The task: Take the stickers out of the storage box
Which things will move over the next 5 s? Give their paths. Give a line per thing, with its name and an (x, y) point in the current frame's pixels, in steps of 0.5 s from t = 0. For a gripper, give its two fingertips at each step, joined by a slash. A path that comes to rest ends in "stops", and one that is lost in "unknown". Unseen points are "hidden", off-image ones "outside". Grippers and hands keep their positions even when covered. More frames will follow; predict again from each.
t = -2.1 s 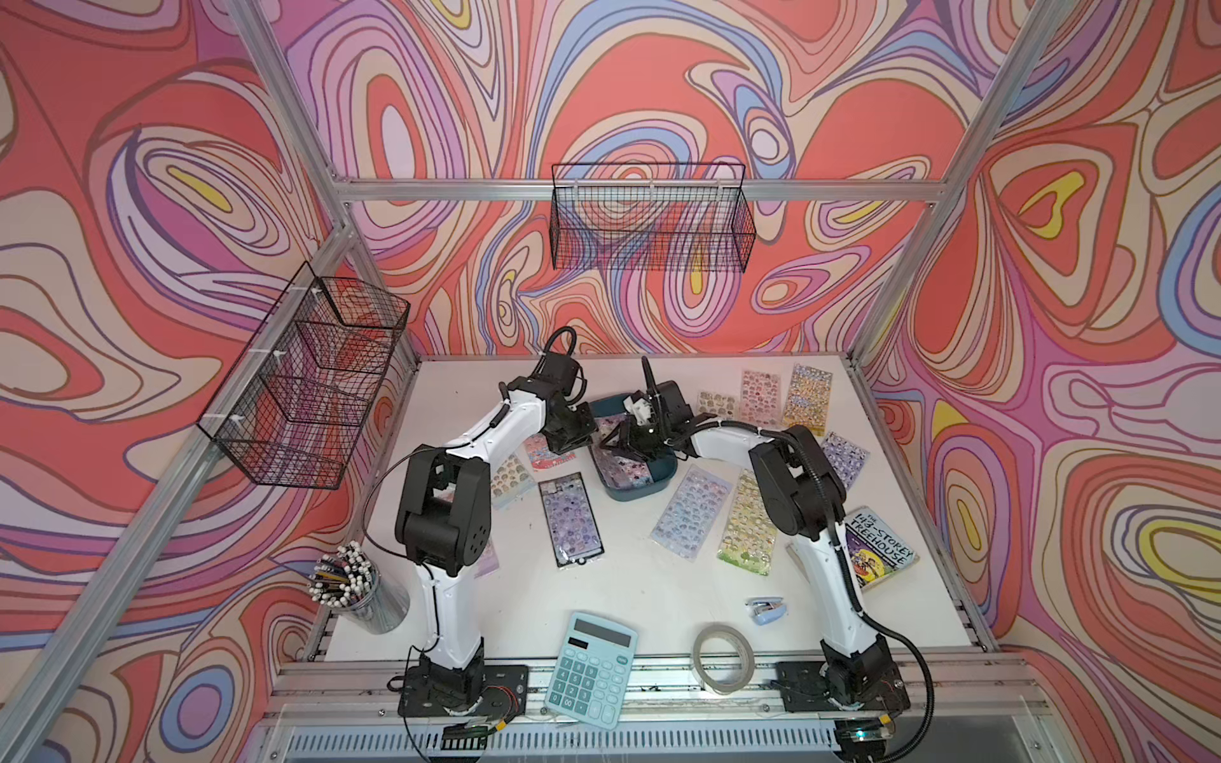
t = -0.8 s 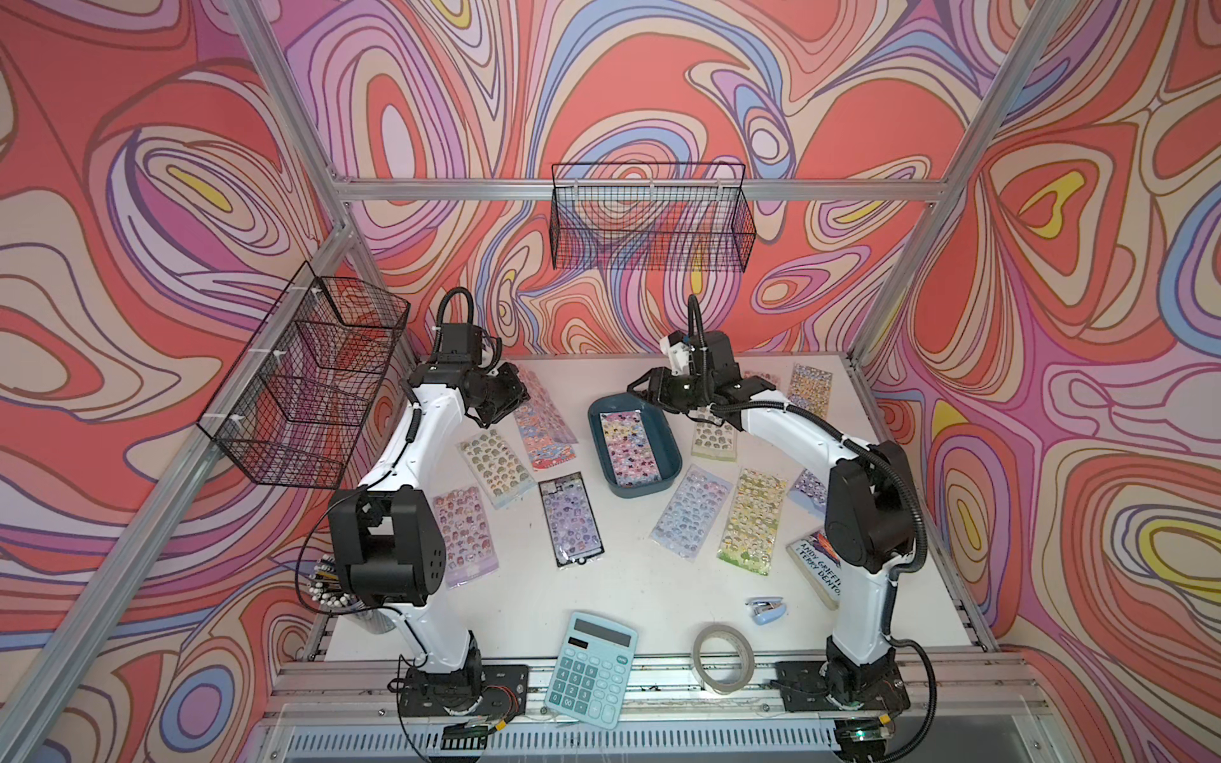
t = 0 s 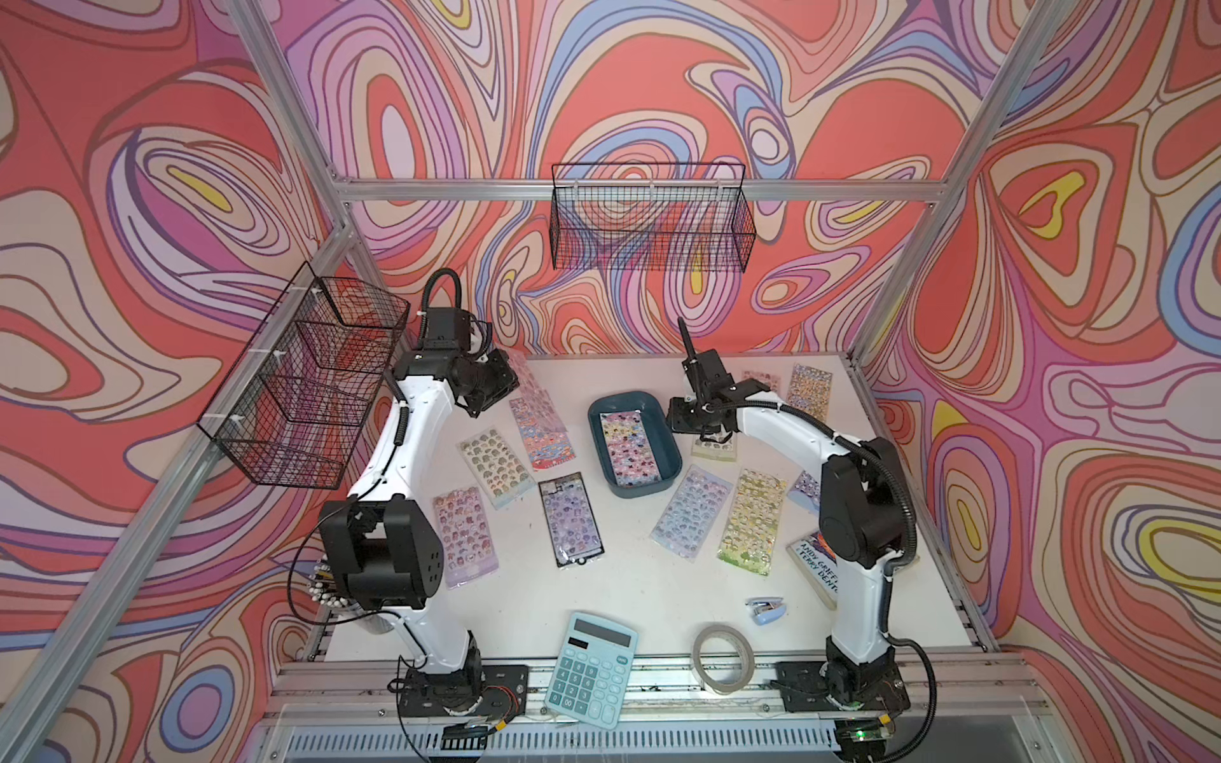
teal storage box: (633, 443) (633, 443) (633, 443) (633, 439) (644, 426) (661, 415) stops
pink-purple sticker sheet: (521, 387) (505, 387) (546, 415) (570, 430) (584, 428) (597, 422) stops
pink multicoloured sticker sheet: (628, 446) (628, 446) (628, 446) (628, 443) (640, 429) (657, 417) stops
robot's left gripper: (518, 384)/(518, 384) (514, 390)/(514, 390) (552, 402)/(552, 402) (560, 413)/(560, 413) (568, 409)/(569, 409) (582, 410)/(582, 410) (571, 410)/(580, 405) (562, 413)/(582, 402) (568, 394)/(589, 384) (603, 427)/(627, 418) (614, 438)/(633, 431)
robot's right gripper: (668, 422)/(684, 423) (667, 422)/(684, 422) (666, 425)/(683, 426) (663, 432)/(671, 432) (669, 414)/(672, 415) (692, 403)/(695, 403) (687, 403)/(691, 404) (680, 391)/(686, 392) (685, 388)/(700, 391) (651, 388)/(671, 390) (655, 410)/(676, 412)

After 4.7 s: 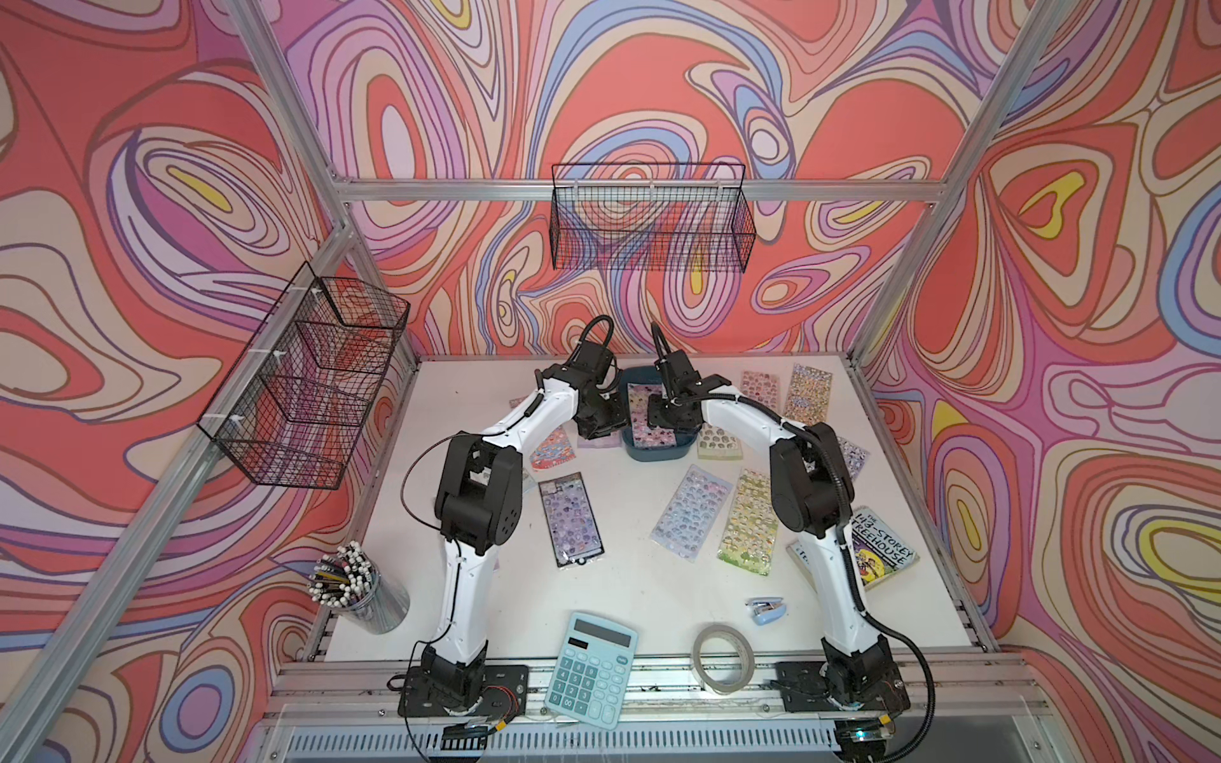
robot's right gripper: (650, 417)/(669, 419) (655, 411)/(676, 413) (646, 413)/(665, 417) (633, 415)/(645, 422) stops

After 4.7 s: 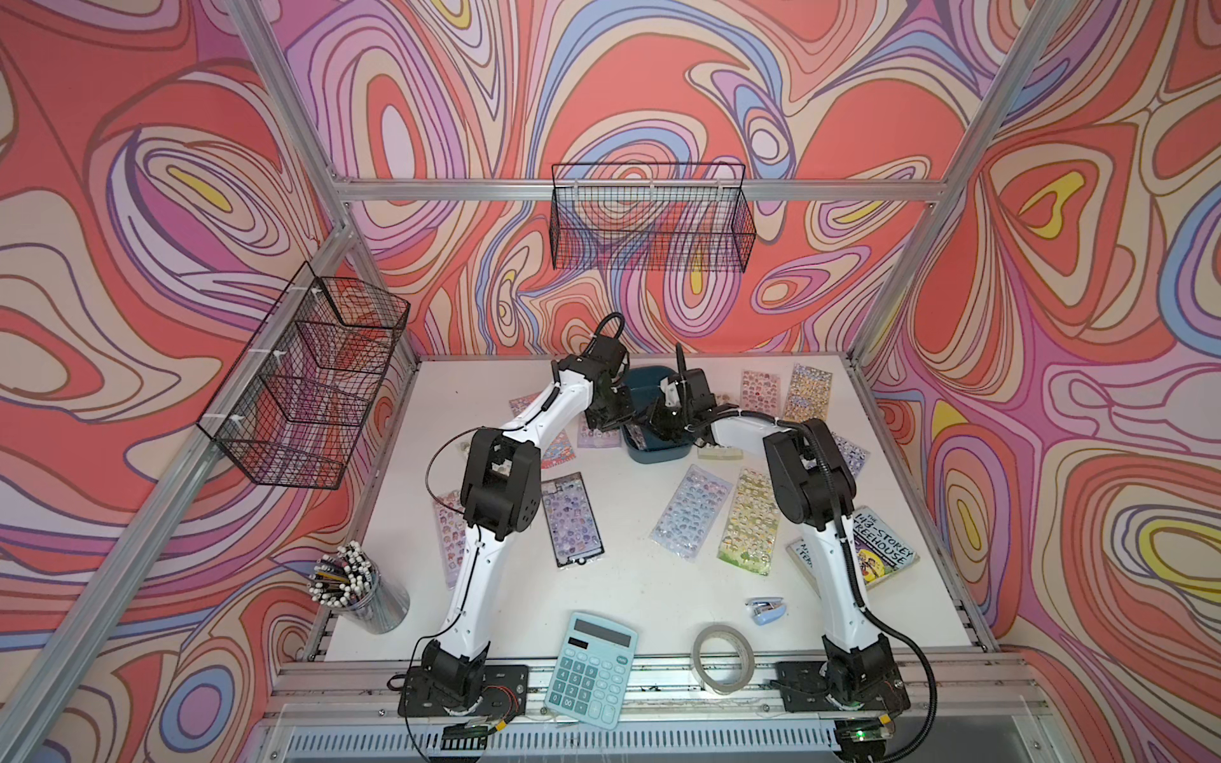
pink multicoloured sticker sheet: (635, 420) (635, 420) (635, 420) (635, 420) (635, 420) (635, 420) (635, 420) (636, 419) (639, 406) (628, 383) (596, 459)
robot's left gripper: (621, 427)/(632, 422) (622, 425)/(632, 421) (622, 426)/(633, 421) (622, 420)/(634, 415) (627, 418)/(635, 414) (621, 426)/(632, 421) (625, 426)/(631, 424) (633, 428)/(634, 428) (638, 412)/(639, 412) (623, 387)/(623, 387) (590, 483)/(590, 483)
robot's right gripper: (633, 421)/(639, 425) (633, 421)/(639, 425) (633, 421)/(639, 425) (634, 421)/(639, 426) (634, 422)/(639, 426) (634, 422)/(639, 426) (634, 422)/(639, 426) (633, 421)/(640, 426) (642, 403)/(653, 411) (657, 362)/(670, 370) (672, 386)/(682, 392)

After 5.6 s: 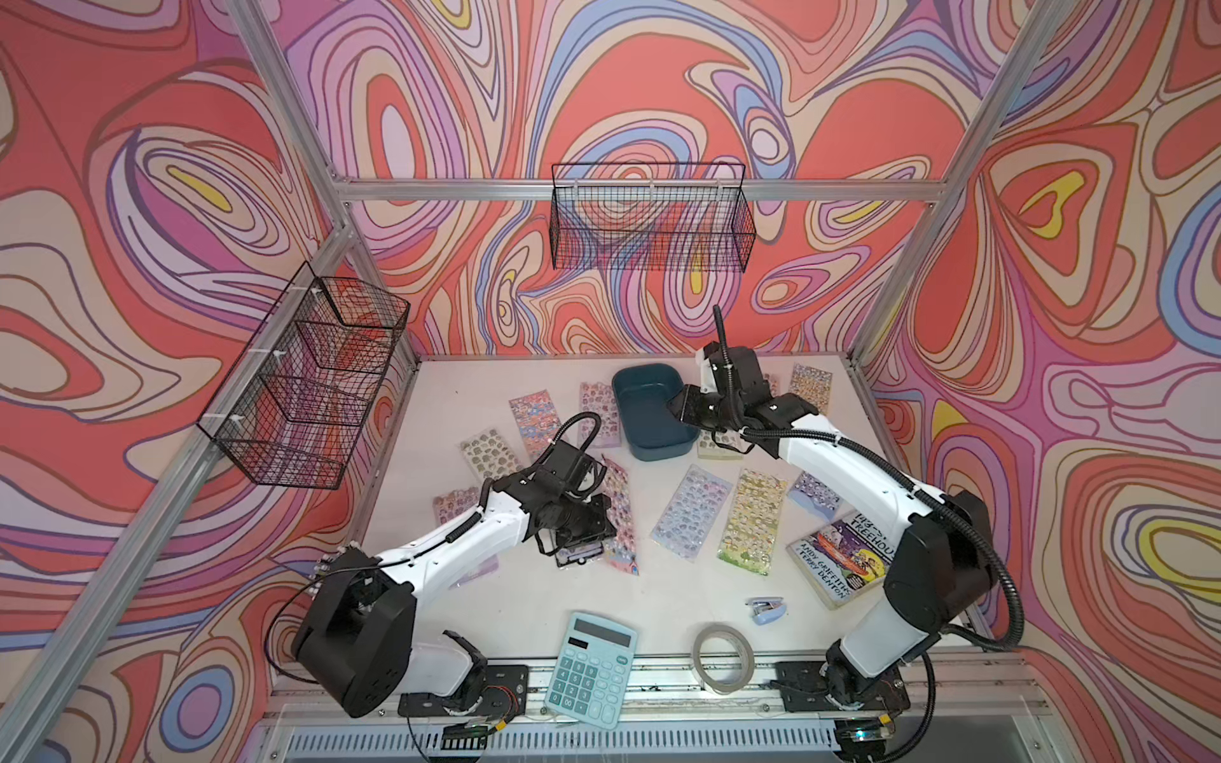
pink multicoloured sticker sheet: (616, 515) (641, 538) (641, 538) (641, 530) stops
robot's left gripper: (614, 535)/(614, 535) (629, 556)/(630, 556) (627, 556)/(627, 556) (613, 545)/(625, 541) (600, 520)/(625, 516) (638, 533)/(638, 533) (636, 534)/(636, 534) (630, 527)/(630, 527) (632, 511)/(634, 511) (503, 443)/(551, 427) (461, 475)/(515, 470)
robot's right gripper: (668, 404)/(678, 407) (669, 406)/(679, 408) (669, 406)/(679, 408) (670, 406)/(680, 408) (672, 408)/(683, 410) (672, 408)/(683, 410) (672, 410)/(683, 412) (672, 411)/(683, 413) (676, 407)/(692, 410) (765, 374)/(815, 388) (768, 443)/(820, 447)

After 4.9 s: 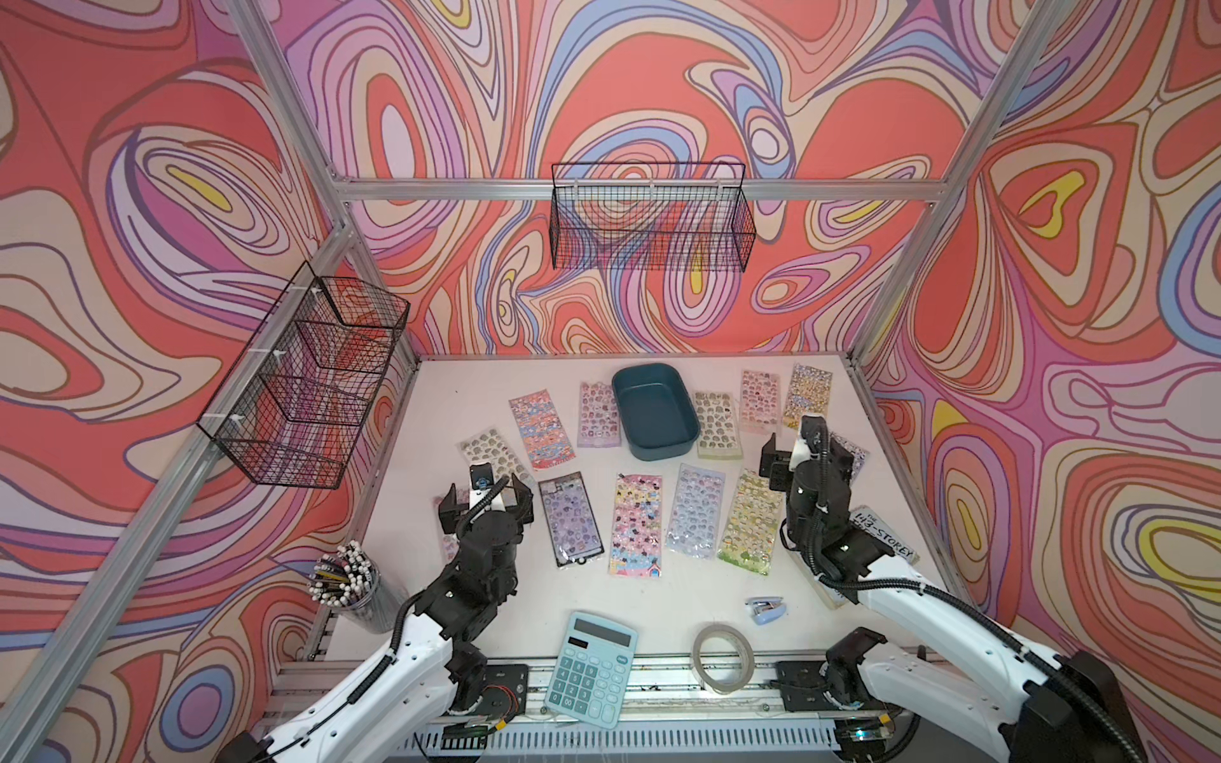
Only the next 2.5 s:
robot's right gripper: (774, 436)/(828, 440) (762, 458)/(811, 461) (771, 457)/(818, 464) (771, 440)/(817, 446) stops

